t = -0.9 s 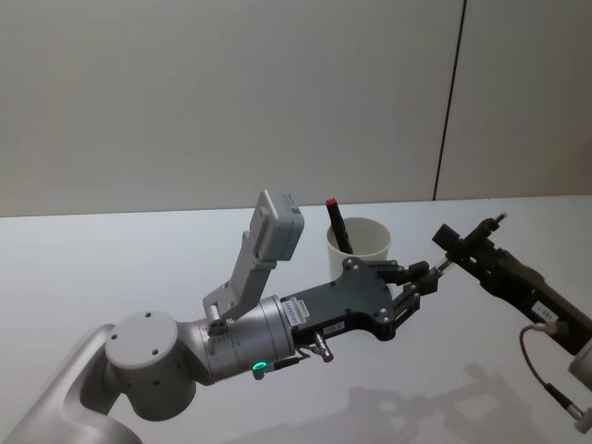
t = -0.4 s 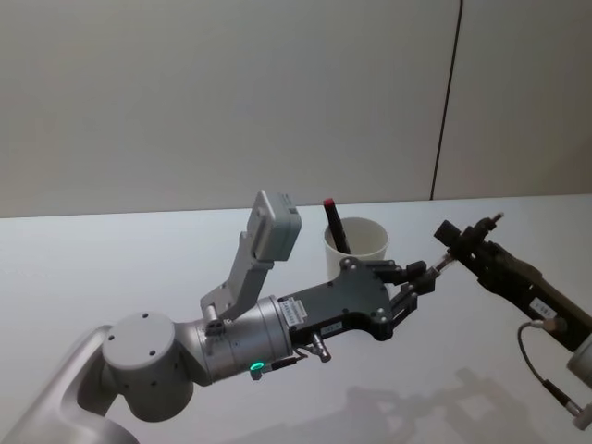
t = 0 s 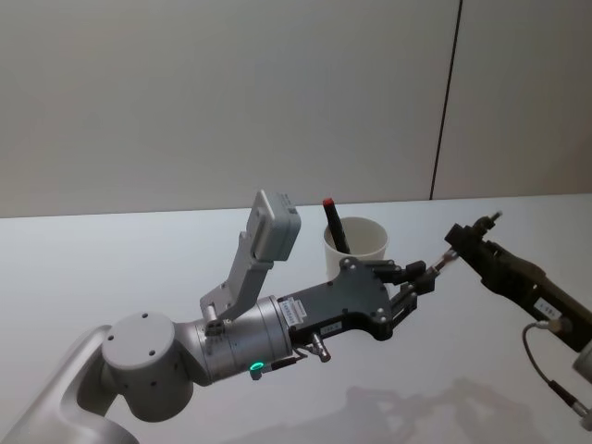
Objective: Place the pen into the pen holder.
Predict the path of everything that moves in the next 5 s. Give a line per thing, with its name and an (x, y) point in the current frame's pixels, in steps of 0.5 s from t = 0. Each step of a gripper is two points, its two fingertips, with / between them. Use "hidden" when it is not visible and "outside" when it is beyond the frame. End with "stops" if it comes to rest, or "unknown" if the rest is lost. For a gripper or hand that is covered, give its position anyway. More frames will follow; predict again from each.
black and clear ballpoint pen: (453, 253) (459, 253) (465, 257) (471, 258) (484, 245) (490, 217) (476, 189) (454, 173) (428, 167) (406, 169) (388, 178)
left gripper: (425, 267)/(433, 284) (425, 267)/(433, 284) (422, 262)/(441, 288) (414, 253)/(450, 299) (412, 250)/(452, 303) stops
right gripper: (450, 231)/(482, 223) (458, 233)/(487, 224) (463, 234)/(491, 224) (470, 233)/(496, 222) (484, 217)/(511, 204) (487, 190)/(513, 175) (472, 166)/(494, 150) (450, 152)/(468, 135) (423, 146)/(440, 129) (403, 147)/(418, 130) (384, 157)/(397, 140)

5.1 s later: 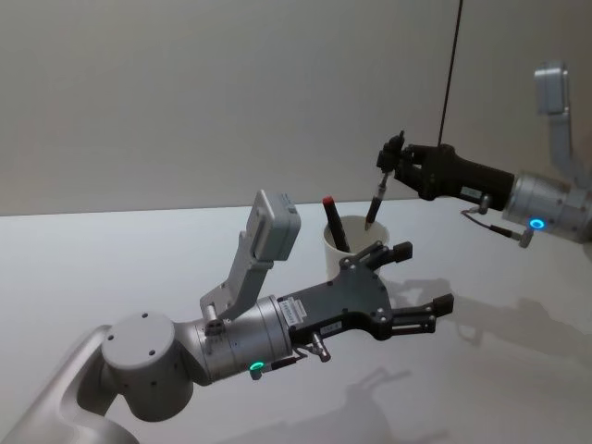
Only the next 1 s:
black and clear ballpoint pen: (385, 180) (372, 238) (374, 244)
right gripper: (380, 159)/(393, 142) (365, 168)/(377, 151) (360, 175)/(379, 147)

